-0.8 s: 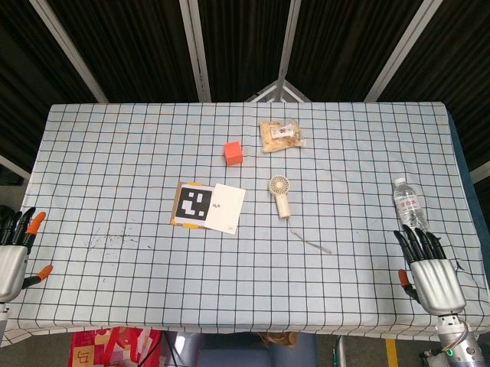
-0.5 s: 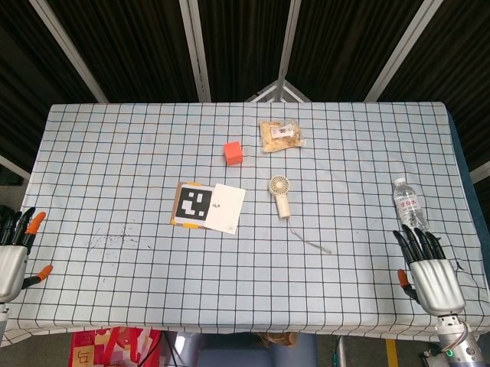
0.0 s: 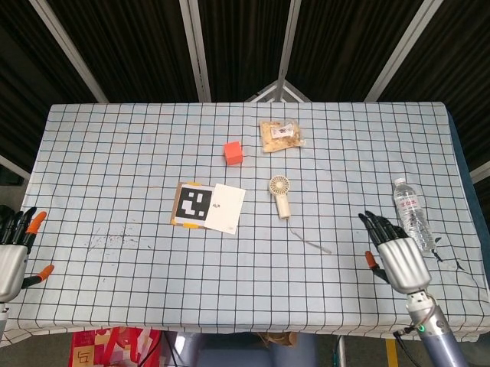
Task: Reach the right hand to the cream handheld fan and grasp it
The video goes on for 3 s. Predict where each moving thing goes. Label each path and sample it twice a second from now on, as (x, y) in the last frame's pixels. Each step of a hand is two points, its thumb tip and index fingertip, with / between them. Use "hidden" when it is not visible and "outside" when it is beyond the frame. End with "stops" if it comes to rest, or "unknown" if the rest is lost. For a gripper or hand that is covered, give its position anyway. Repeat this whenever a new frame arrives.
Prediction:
right hand: (367, 252)/(360, 215) (311, 231)/(296, 203) (290, 227)/(277, 200) (291, 225)/(279, 198) (293, 225)/(281, 197) (294, 227)/(282, 197) (293, 229)/(281, 198)

